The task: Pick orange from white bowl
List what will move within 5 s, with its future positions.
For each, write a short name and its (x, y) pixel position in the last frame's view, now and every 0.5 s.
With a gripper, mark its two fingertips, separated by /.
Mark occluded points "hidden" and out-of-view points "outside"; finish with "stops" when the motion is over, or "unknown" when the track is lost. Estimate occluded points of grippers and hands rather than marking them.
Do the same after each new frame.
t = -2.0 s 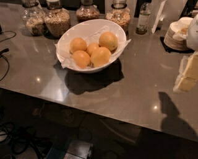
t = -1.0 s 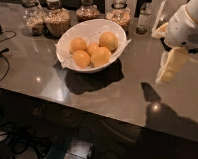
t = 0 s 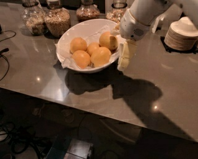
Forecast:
robot gripper: (120, 69)/(111, 33) (109, 58)/(97, 23) (105, 51)/(92, 18) (105, 47)/(90, 15) (105, 43)/(89, 11) (106, 42)/(90, 9) (106, 41)/(92, 7) (110, 45)/(95, 11) (112, 46)/(95, 13) (114, 47)/(96, 15) (114, 50)/(96, 18)

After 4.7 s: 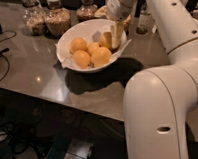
orange: (108, 41) (108, 41) (107, 41) (107, 41) (108, 39) (109, 37) (108, 37) (106, 36) (101, 33) (98, 32) (98, 33)
robot gripper: (114, 47)/(96, 15) (113, 52)/(97, 19) (112, 54)/(97, 28) (112, 53)/(98, 34) (111, 51)/(100, 31) (111, 48)/(101, 29) (111, 48)/(100, 28) (108, 49)/(97, 27) (101, 48)/(93, 21) (97, 47)/(89, 19) (97, 48)/(90, 20)

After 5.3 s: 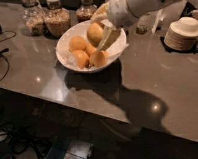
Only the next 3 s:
orange: (99, 35) (115, 35) (137, 29) (155, 7) (157, 6) (150, 16) (143, 25)
robot gripper: (99, 50)/(91, 21) (117, 49)/(107, 20) (140, 45)/(129, 13) (161, 16)/(147, 3) (162, 18)/(151, 0) (153, 36)/(148, 0) (144, 53)/(145, 0)

